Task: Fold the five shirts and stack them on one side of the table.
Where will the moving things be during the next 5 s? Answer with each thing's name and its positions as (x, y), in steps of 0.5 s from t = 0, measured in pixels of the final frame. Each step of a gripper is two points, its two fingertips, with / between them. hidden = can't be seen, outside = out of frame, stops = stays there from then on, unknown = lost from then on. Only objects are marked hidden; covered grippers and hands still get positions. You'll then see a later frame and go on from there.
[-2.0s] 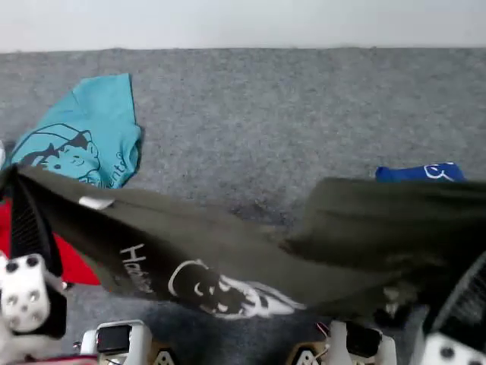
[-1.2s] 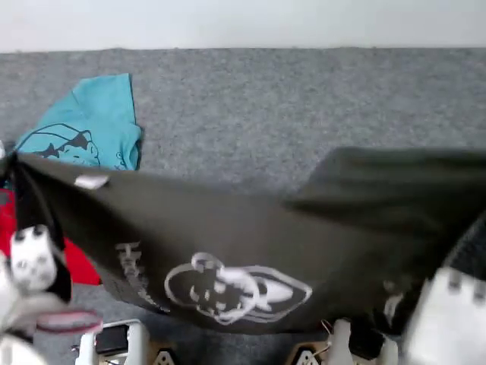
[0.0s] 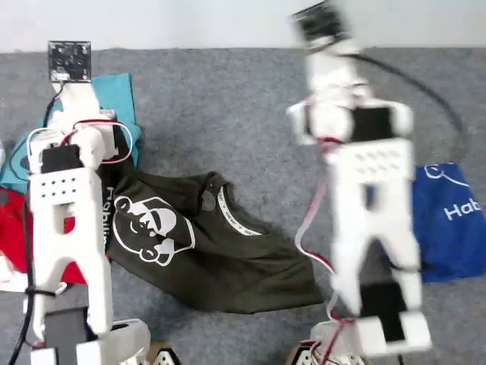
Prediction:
dark olive t-shirt: (201, 236) (204, 239) (204, 239) (204, 238) (204, 237) (204, 236) (204, 236) (204, 236) (204, 235) (205, 230) (207, 226)
left gripper: (102, 138)/(109, 137) (109, 157)/(117, 156) stops
right gripper: (313, 122)/(338, 117) (207, 195)/(227, 183) (197, 187)/(216, 176) (197, 184)/(213, 175) (197, 181)/(209, 173) (195, 180)/(206, 172) (189, 183)/(206, 172) (197, 183)/(211, 174) (201, 182)/(208, 178) (202, 158)/(209, 153) (204, 133)/(211, 128)

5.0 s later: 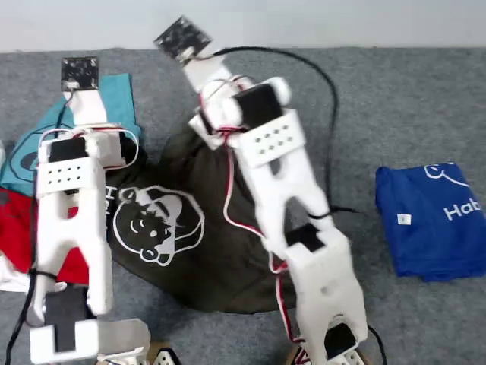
dark olive t-shirt: (207, 226) (205, 228) (211, 241) (214, 244) (214, 244) (214, 244) (214, 244) (224, 219) (264, 202) (247, 234) (245, 245)
left gripper: (109, 155)/(116, 154) (80, 125)/(89, 123) (94, 160)/(102, 159) (103, 174)/(110, 173) (103, 175)/(111, 174) (103, 175)/(111, 174) (103, 175)/(111, 174) (90, 148)/(98, 147) (88, 112)/(98, 109) (0, 129)/(7, 127) (8, 125)/(17, 122)
right gripper: (204, 133)/(211, 128) (274, 174)/(282, 169) (300, 219)/(315, 212) (285, 238)/(305, 227) (279, 249)/(299, 236) (282, 256)/(292, 250) (276, 229)/(284, 224) (360, 152)/(369, 148) (440, 135)/(453, 131) (481, 240)/(484, 247) (481, 260)/(484, 266)

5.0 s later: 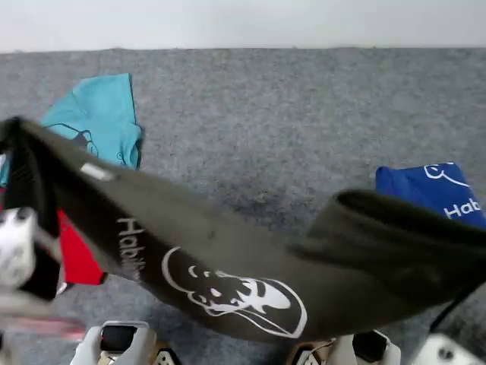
dark olive t-shirt: (245, 245) (262, 190) (273, 163) (274, 149) (272, 155) (276, 183) (265, 198) (261, 207) (259, 214) (261, 214) (264, 213)
left gripper: (8, 125)/(17, 122) (36, 71)/(49, 66) (90, 48)/(100, 45) (124, 33)/(132, 33) (153, 50)/(160, 51) (170, 113)/(177, 115) (145, 113)/(152, 115) (143, 151)/(150, 152) (139, 176)/(146, 177) (126, 148)/(133, 150) (113, 121)/(120, 123)
right gripper: (481, 260)/(484, 266) (480, 163)/(484, 167) (444, 75)/(452, 75) (400, 31)/(410, 29) (359, 39)/(367, 37) (349, 104)/(357, 101) (345, 143)/(353, 140) (339, 196)/(346, 191) (337, 231)/(344, 226) (353, 198)/(361, 194) (369, 166)/(378, 162)

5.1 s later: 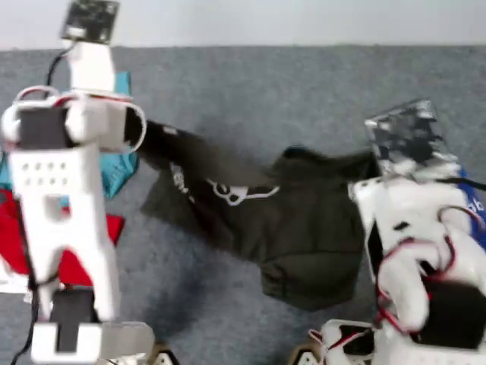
dark olive t-shirt: (264, 213) (257, 225) (251, 237) (272, 174) (251, 166) (247, 190) (244, 214) (243, 225) stops
left gripper: (110, 116)/(118, 117) (68, 124)/(77, 122) (26, 133)/(36, 128) (82, 77)/(92, 75) (121, 68)/(128, 68) (119, 111)/(126, 112) (118, 153)/(125, 155) (118, 185)/(125, 188) (120, 210)/(126, 212) (111, 215)/(132, 221) (103, 211)/(127, 217)
right gripper: (372, 160)/(381, 156) (426, 163)/(433, 163) (481, 166)/(484, 170) (454, 38)/(465, 36) (363, 30)/(371, 28) (353, 107)/(361, 104) (343, 184)/(350, 180) (340, 226)/(347, 221) (341, 246)/(348, 240) (340, 262)/(354, 250) (342, 254)/(358, 241)

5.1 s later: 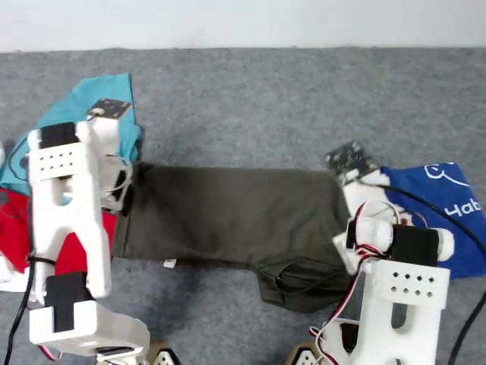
left gripper: (102, 210)/(126, 216) (155, 207)/(170, 212) (169, 221)/(183, 227) (173, 221)/(186, 228) (179, 224)/(192, 232) (181, 218)/(194, 225) (181, 209)/(194, 216) (177, 204)/(189, 209) (164, 201)/(177, 207) (152, 198)/(166, 204) (115, 198)/(129, 203)
right gripper: (342, 251)/(359, 239) (344, 237)/(358, 226) (344, 264)/(352, 249) (331, 275)/(338, 260) (325, 282)/(330, 272) (321, 268)/(326, 260) (318, 249)/(322, 241) (308, 238)/(313, 231) (290, 239)/(295, 231) (271, 240)/(277, 231) (267, 245)/(275, 236)

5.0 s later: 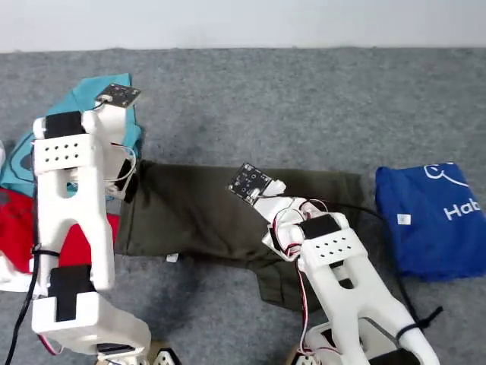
right gripper: (267, 245)/(275, 236) (265, 246)/(277, 233) (271, 257)/(281, 242) (280, 285)/(286, 268) (286, 305)/(289, 286) (283, 307)/(284, 289) (282, 304)/(283, 289) (278, 303)/(281, 284) (278, 297)/(281, 285) (277, 288)/(279, 281) (275, 281)/(278, 275)

